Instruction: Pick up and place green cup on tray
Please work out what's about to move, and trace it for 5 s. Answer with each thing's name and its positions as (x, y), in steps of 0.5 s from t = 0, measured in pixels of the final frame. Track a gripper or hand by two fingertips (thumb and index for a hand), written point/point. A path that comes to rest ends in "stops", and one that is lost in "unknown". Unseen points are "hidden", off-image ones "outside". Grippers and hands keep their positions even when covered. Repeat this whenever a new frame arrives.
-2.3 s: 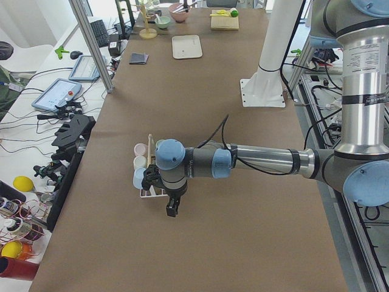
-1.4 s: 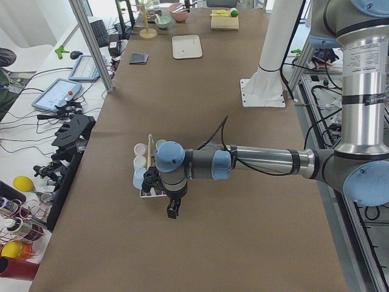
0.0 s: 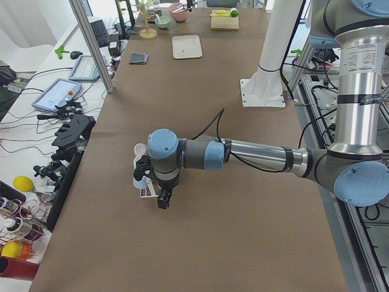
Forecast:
human hand: outside outside outside outside outside outside outside outside (6, 91)/(9, 95) (14, 91)/(18, 95) (17, 90)/(19, 93)
robot's left gripper: (164, 202)/(172, 181) (161, 197)/(170, 177) (157, 185)/(168, 167) (157, 171)/(170, 156) (156, 159)/(171, 149) (156, 151)/(173, 146) (156, 133)/(174, 132) (153, 119)/(172, 123) (155, 116)/(172, 125) (159, 125)/(175, 136) (163, 133)/(177, 143)
robot's right gripper: (192, 13)/(193, 7) (192, 12)/(193, 7) (192, 12)/(193, 6) (192, 12)/(193, 7) (192, 12)/(192, 7) (191, 14)/(192, 9) (189, 21)/(190, 16) (188, 26)/(188, 21) (186, 34)/(186, 29) (187, 38)/(187, 34) (188, 38)/(188, 37)

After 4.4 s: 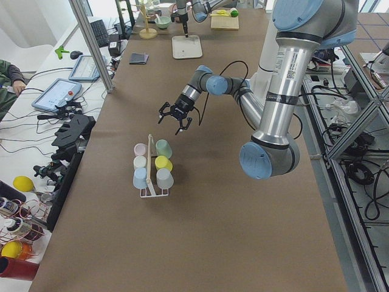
cream rectangular tray: (187, 47) (186, 48) (186, 49) (187, 56) (191, 71) (197, 80) (204, 87) (206, 91) (203, 91) stops
robot's left gripper: (159, 124)/(174, 135) (162, 132)/(177, 142) (165, 138)/(179, 147) (163, 139)/(176, 148) (161, 143)/(174, 153) (160, 146)/(172, 155) (159, 147)/(170, 157) (157, 147)/(169, 157) (157, 148)/(167, 157) (157, 147)/(166, 155) (156, 145)/(165, 152)
robot's right gripper: (187, 38)/(187, 34) (188, 39)/(187, 37) (187, 38)/(187, 37) (188, 38)/(188, 38) (193, 54)/(193, 54) (202, 69)/(202, 69) (206, 75)/(206, 74) (206, 76)/(206, 76) (204, 76)/(204, 76) (204, 76)/(204, 75) (196, 65)/(197, 60)

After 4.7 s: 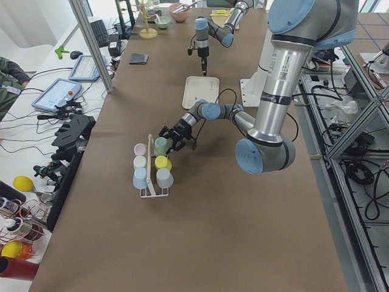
pale green cup: (161, 147) (159, 140) (158, 133) (156, 125) (156, 111) (156, 98) (158, 87) (164, 83) (169, 79) hidden hidden
robot's left gripper: (157, 146)/(165, 153) (156, 144)/(165, 152) (155, 139)/(164, 148) (151, 124)/(160, 133) (149, 104)/(159, 113) (149, 88)/(158, 98) (153, 82)/(161, 91) (158, 77)/(167, 84) (169, 70)/(178, 76) (186, 65)/(196, 66) (187, 70)/(196, 70)
robot's right gripper: (202, 75)/(203, 72) (192, 51)/(193, 46) (190, 24)/(191, 17) (195, 9)/(195, 4) (194, 6)/(194, 1) (193, 5)/outside (192, 5)/outside (192, 5)/outside (193, 6)/(193, 1) stops

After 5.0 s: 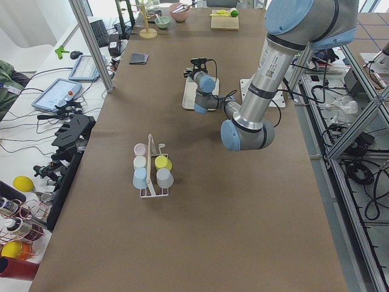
robot's left gripper: (187, 70)/(196, 70) (187, 77)/(196, 76) (193, 79)/(202, 78) (195, 81)/(204, 79) (195, 85)/(204, 84) (193, 89)/(206, 87) (193, 88)/(206, 86) (194, 83)/(208, 80) (193, 72)/(207, 69) (183, 72)/(197, 70) (171, 76)/(184, 75)

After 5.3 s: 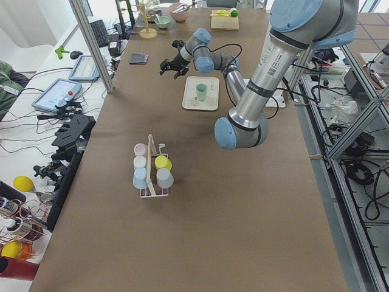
robot's left gripper: (162, 75)/(175, 78) (155, 78)/(168, 83) (150, 85)/(165, 88) (138, 99)/(154, 97) (136, 125)/(152, 115) (135, 164)/(150, 150) (155, 201)/(166, 180) (178, 213)/(182, 190) (171, 207)/(173, 184) (166, 203)/(168, 181) (164, 200)/(167, 179)

